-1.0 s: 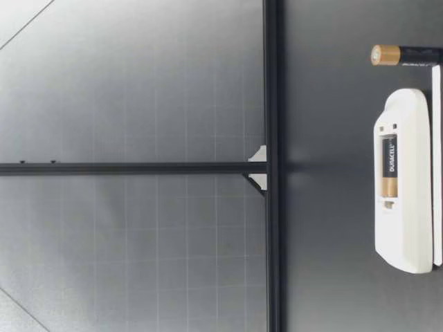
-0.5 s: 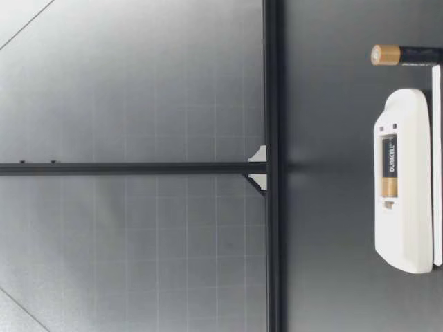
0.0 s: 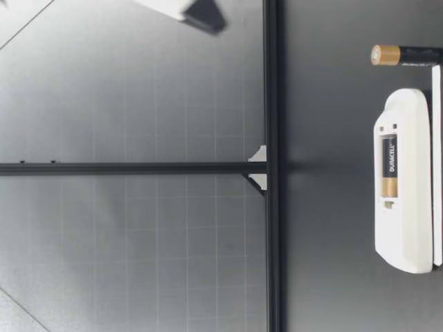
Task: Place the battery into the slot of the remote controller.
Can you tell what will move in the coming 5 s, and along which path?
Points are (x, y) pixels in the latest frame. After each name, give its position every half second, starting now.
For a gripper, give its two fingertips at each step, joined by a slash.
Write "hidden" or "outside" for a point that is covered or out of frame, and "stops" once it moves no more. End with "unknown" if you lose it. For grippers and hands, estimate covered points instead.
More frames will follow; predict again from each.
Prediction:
black and copper AA battery: (408, 56) (408, 56) (408, 56) (408, 56) (403, 61) (379, 87) (355, 112) (339, 134) (357, 141) (374, 148) (383, 154)
robot's left gripper: outside outside outside outside outside outside (214, 324)/(214, 324) (311, 268)/(311, 268) (355, 266)/(355, 266) (360, 261)/(360, 261) (361, 262)/(361, 262)
robot's right gripper: (192, 16)/(192, 16) (280, 36)/(270, 43) (343, 46)/(319, 57) (379, 44)/(350, 55) (380, 47)/(359, 55) (356, 54)/(346, 58) (259, 105)/(255, 107) (311, 120)/(305, 120) (328, 127)/(321, 127) (350, 129)/(342, 129) (365, 137)/(356, 137)

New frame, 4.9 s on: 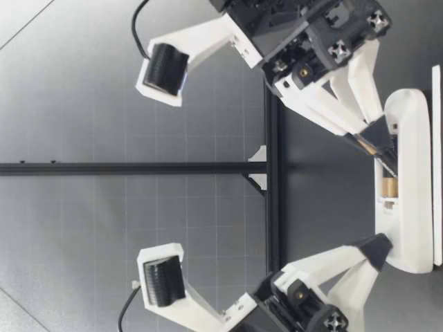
black and copper AA battery: (381, 153) (389, 158) (390, 158) (391, 158) (392, 160) (394, 162) (396, 165) stops
robot's left gripper: (361, 262)/(361, 262) (360, 262)/(360, 262) (361, 263)/(361, 263) (361, 264)/(361, 264) (361, 264)/(361, 264) (361, 264)/(361, 264) (362, 266)/(362, 266) (357, 259)/(357, 259) (348, 190)/(348, 190) (367, 167)/(367, 167) (330, 180)/(330, 180)
robot's right gripper: (362, 138)/(353, 137) (376, 142)/(354, 140) (281, 136)/(294, 120) (312, 102)/(323, 94) (331, 113)/(336, 108) (341, 122)/(345, 117) (350, 134)/(354, 129) (336, 133)/(340, 128) (295, 66)/(297, 63) (288, 72)/(290, 69) (254, 78)/(256, 76)

